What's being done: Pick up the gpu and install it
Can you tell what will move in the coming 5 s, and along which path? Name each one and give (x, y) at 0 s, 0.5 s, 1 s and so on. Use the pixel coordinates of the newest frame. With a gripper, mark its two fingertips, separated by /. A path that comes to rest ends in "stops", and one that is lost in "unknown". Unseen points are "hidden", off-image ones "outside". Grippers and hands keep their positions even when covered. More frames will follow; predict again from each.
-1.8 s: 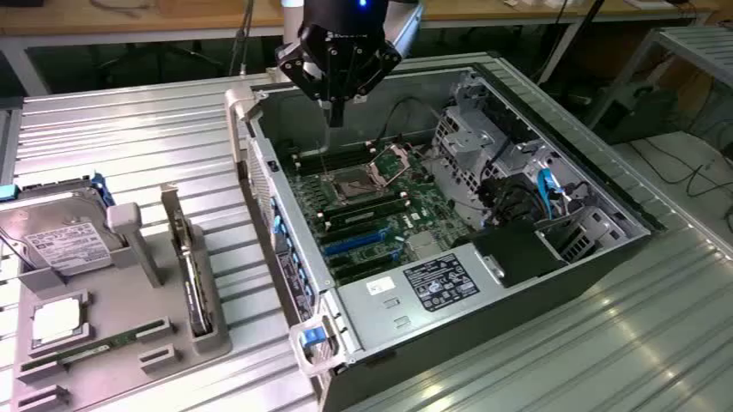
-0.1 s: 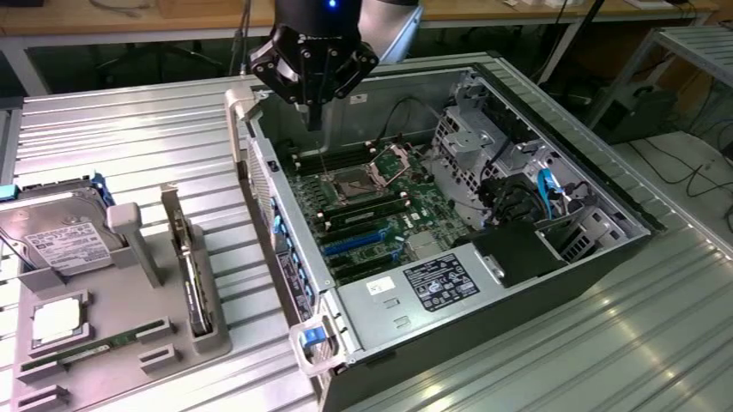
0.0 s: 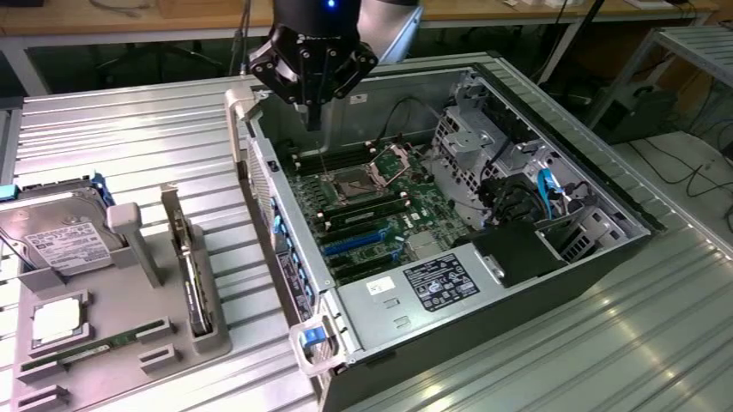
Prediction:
gripper: (312, 125)/(312, 126) (308, 126)/(307, 126) (302, 127)/(301, 127) (296, 128)/(295, 129) (289, 130)/(289, 130) (282, 131)/(281, 131) (275, 132)/(275, 133) (267, 134)/(267, 134) (260, 135)/(259, 135) (253, 137)/(252, 137) (244, 138)/(244, 138)

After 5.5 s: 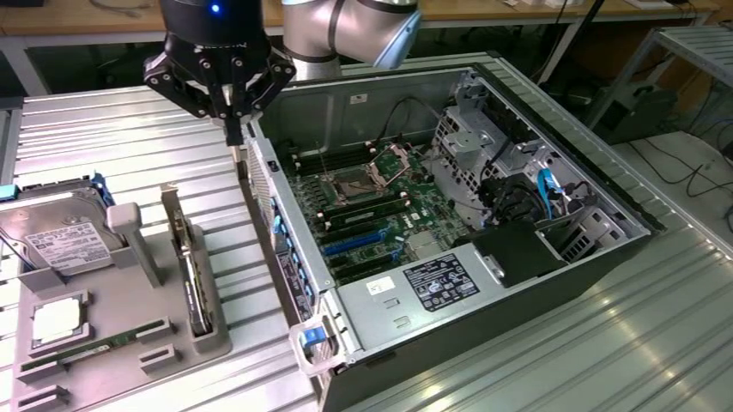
gripper: (236, 140)/(236, 140) (228, 141)/(228, 141) (202, 147)/(202, 147) (182, 152)/(181, 152) (174, 157)/(173, 157) (169, 161)/(168, 161) (166, 163)/(165, 163) (161, 166)/(160, 166) (155, 169)/(154, 170) (146, 176)/(146, 176) (146, 176)/(145, 176)

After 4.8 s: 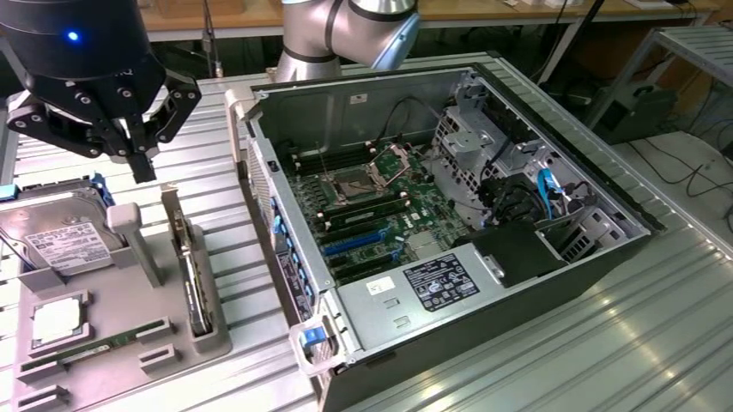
gripper: (146, 176)/(145, 176) (146, 176)/(145, 176) (146, 176)/(145, 176) (151, 175)/(140, 177) (164, 171)/(126, 180) (167, 170)/(122, 181) (170, 181)/(123, 193) (172, 192)/(125, 205) (173, 196)/(126, 209) (174, 199)/(128, 211) (175, 202)/(129, 215)

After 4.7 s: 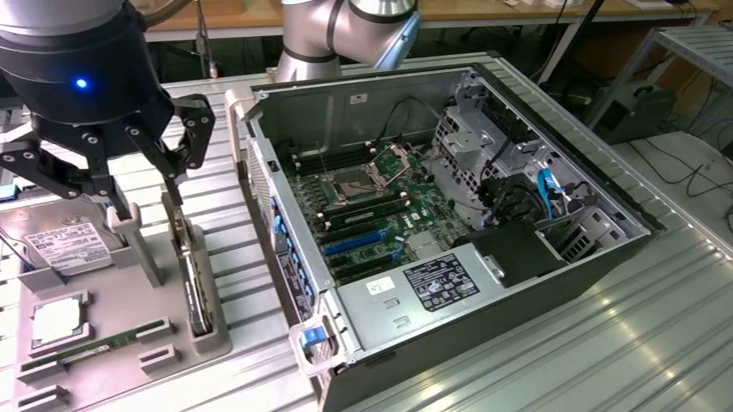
gripper: (174, 200)/(128, 213) (176, 204)/(130, 217) (178, 209)/(133, 222) (179, 213)/(135, 226) (184, 214)/(132, 229) (185, 217)/(133, 232) (186, 220)/(135, 235) (187, 223)/(137, 238) (188, 227)/(139, 243) (190, 233)/(142, 248) (192, 237)/(144, 252)

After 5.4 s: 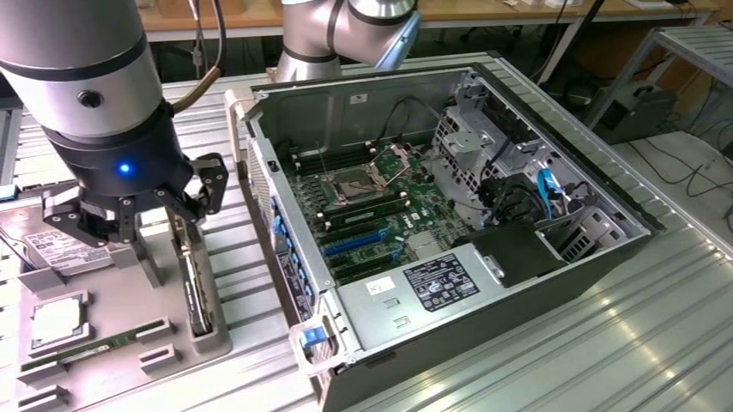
gripper: (194, 238)/(146, 253) (195, 242)/(148, 257) (197, 247)/(151, 262) (198, 251)/(153, 266) (199, 254)/(154, 269) (200, 257)/(156, 272) (201, 261)/(158, 276) (202, 264)/(159, 279) (203, 266)/(161, 281) (205, 271)/(163, 286) (206, 274)/(164, 288)

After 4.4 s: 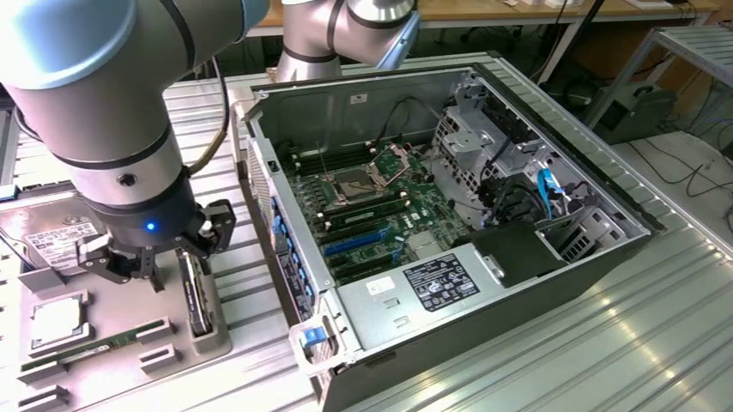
gripper: (204, 271)/(162, 285) (206, 274)/(164, 288) (208, 277)/(167, 291) (210, 280)/(169, 293) (211, 282)/(171, 295) (211, 282)/(171, 295) (211, 282)/(172, 295) (210, 283)/(178, 293) (210, 283)/(178, 293) (204, 285)/(185, 292) (204, 285)/(185, 292)

